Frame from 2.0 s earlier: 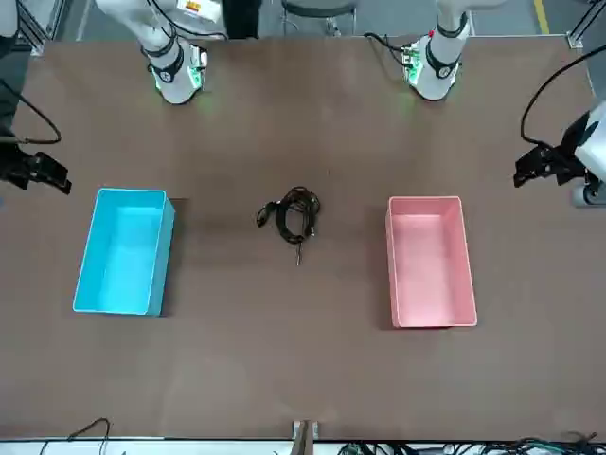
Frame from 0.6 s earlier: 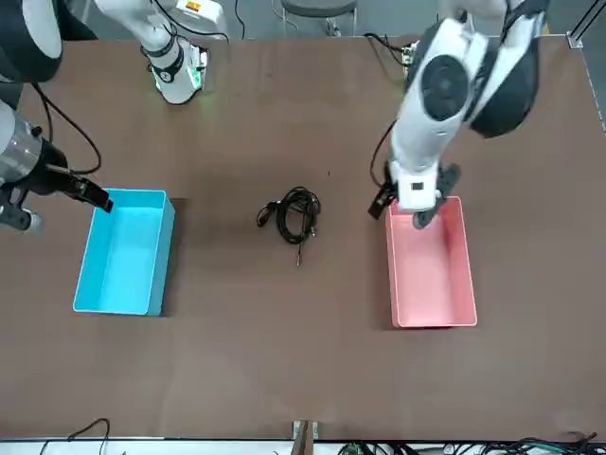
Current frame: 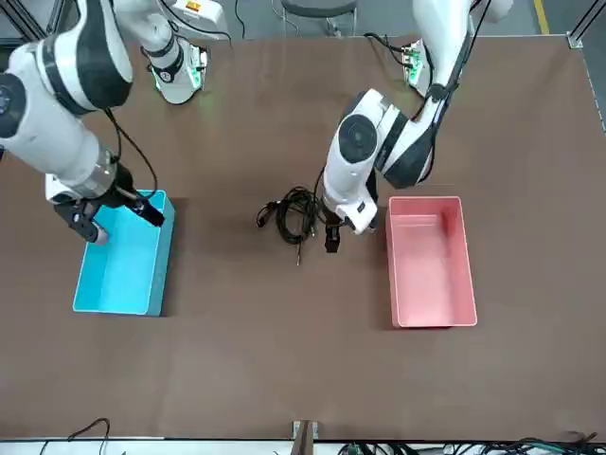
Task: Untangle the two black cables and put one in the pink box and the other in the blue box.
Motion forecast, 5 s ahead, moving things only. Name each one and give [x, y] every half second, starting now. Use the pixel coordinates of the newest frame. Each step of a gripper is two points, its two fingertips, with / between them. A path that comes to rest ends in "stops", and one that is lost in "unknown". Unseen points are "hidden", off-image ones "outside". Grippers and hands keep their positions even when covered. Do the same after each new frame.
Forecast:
coiled black cable: [297, 218] [297, 218] [297, 218] [297, 218] [297, 218] [297, 219] [296, 218] [294, 216] [290, 209] [284, 199] [283, 196]
thin folded black cable: [281, 207] [281, 207] [281, 207] [281, 207] [282, 207] [282, 208] [281, 206] [279, 203] [274, 195] [268, 183] [266, 180]
left gripper: [159, 227]/[164, 218] [180, 229]/[186, 221] [195, 227]/[201, 218] [204, 224]/[209, 214] [207, 222]/[213, 212] [207, 222]/[213, 212] [212, 221]/[217, 212] [222, 218]/[228, 210] [234, 215]/[240, 208] [246, 213]/[253, 206] [255, 209]/[262, 202]
right gripper: [327, 251]/[337, 252] [312, 260]/[321, 261] [300, 253]/[312, 253] [304, 255]/[315, 254] [303, 251]/[313, 250] [304, 251]/[312, 250] [304, 249]/[312, 248] [305, 248]/[314, 246] [303, 241]/[312, 239] [300, 231]/[309, 229] [301, 228]/[310, 227]

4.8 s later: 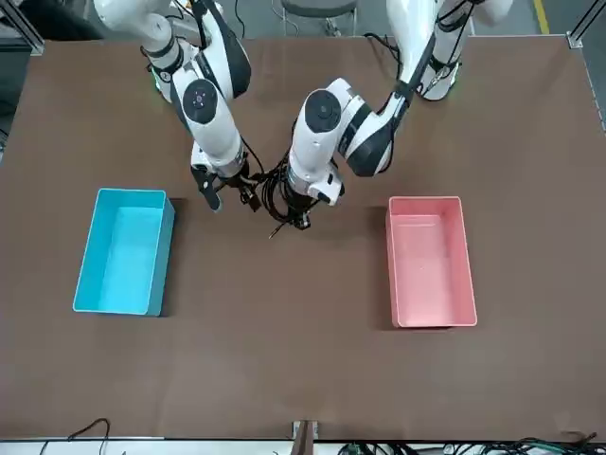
coiled black cable: [282, 196] [284, 196] [284, 196] [284, 196] [291, 203] [310, 212] [344, 226] [376, 244] [407, 263] [432, 278] [433, 277]
thin folded black cable: [266, 180] [266, 180] [265, 176] [264, 173] [252, 170] [215, 173] [153, 187] [140, 202] [128, 218] [119, 233] [125, 245]
left gripper: [254, 211]/[260, 205] [257, 205]/[263, 198] [256, 196]/[262, 190] [256, 193]/[262, 187] [232, 194]/[239, 187] [185, 202]/[192, 193] [119, 219]/[125, 209] [110, 235]/[116, 225] [101, 251]/[106, 242] [97, 265]/[100, 256] [106, 271]/[110, 262]
right gripper: [300, 228]/[310, 227] [302, 228]/[312, 227] [303, 228]/[312, 227] [303, 227]/[312, 226] [310, 236]/[320, 234] [328, 250]/[337, 248] [360, 270]/[370, 268] [392, 278]/[401, 279] [424, 286]/[432, 289] [453, 286]/[462, 292] [476, 254]/[484, 261]

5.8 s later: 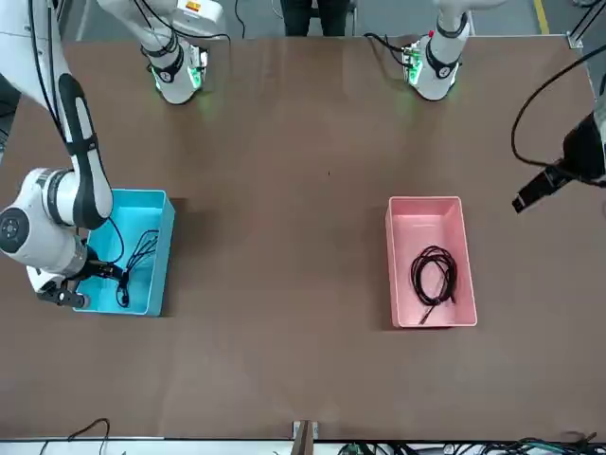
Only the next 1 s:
left gripper: [122, 281]/[125, 271] [95, 248]/[98, 238] [67, 215]/[71, 204]
right gripper: [513, 203]/[519, 212] [511, 190]/[516, 200] [509, 177]/[513, 188]

